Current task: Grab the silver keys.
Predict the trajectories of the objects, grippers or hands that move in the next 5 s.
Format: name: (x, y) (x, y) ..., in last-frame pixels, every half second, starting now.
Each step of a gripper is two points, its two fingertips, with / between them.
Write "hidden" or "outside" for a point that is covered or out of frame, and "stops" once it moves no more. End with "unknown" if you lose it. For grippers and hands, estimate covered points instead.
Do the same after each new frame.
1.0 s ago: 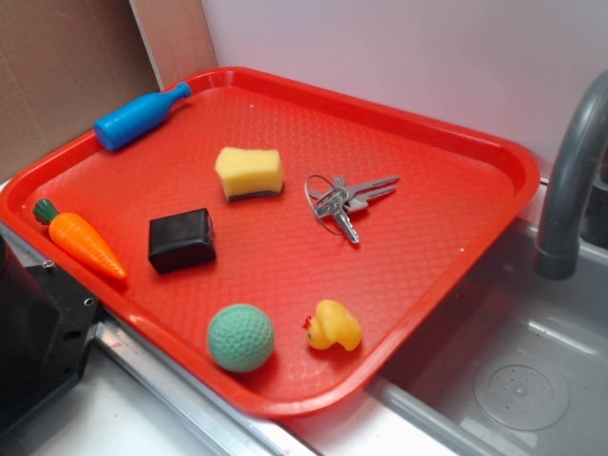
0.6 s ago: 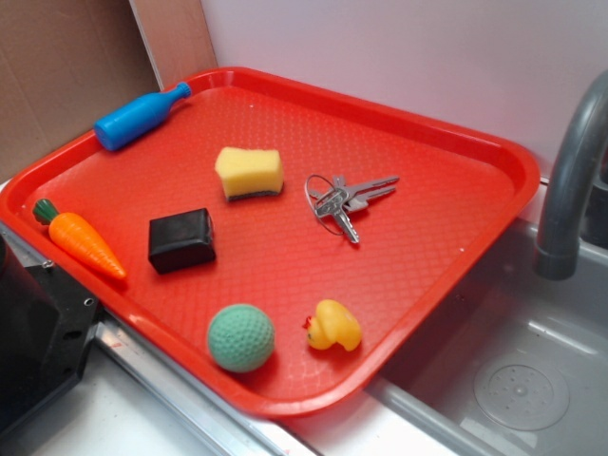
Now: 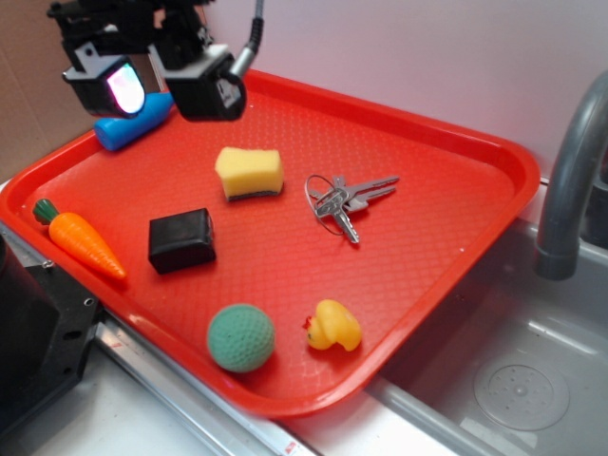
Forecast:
robot's right gripper: (142, 117)/(219, 117) (147, 118)/(224, 115) (247, 182)/(321, 177) (305, 210)/(377, 210) (308, 206)/(339, 209) (212, 77)/(233, 79) (225, 61)/(264, 58) (281, 163)/(351, 166) (315, 197)/(383, 206) (343, 235)/(381, 241) (335, 211)/(355, 214)

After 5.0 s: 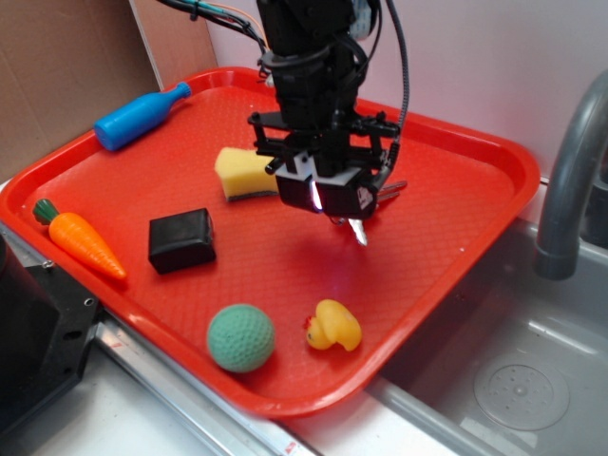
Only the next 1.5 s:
silver keys on a ring: (354, 202) (267, 106) (220, 37) (235, 9)
robot's right gripper: (335, 211)/(355, 214) (310, 118)/(331, 120) outside outside

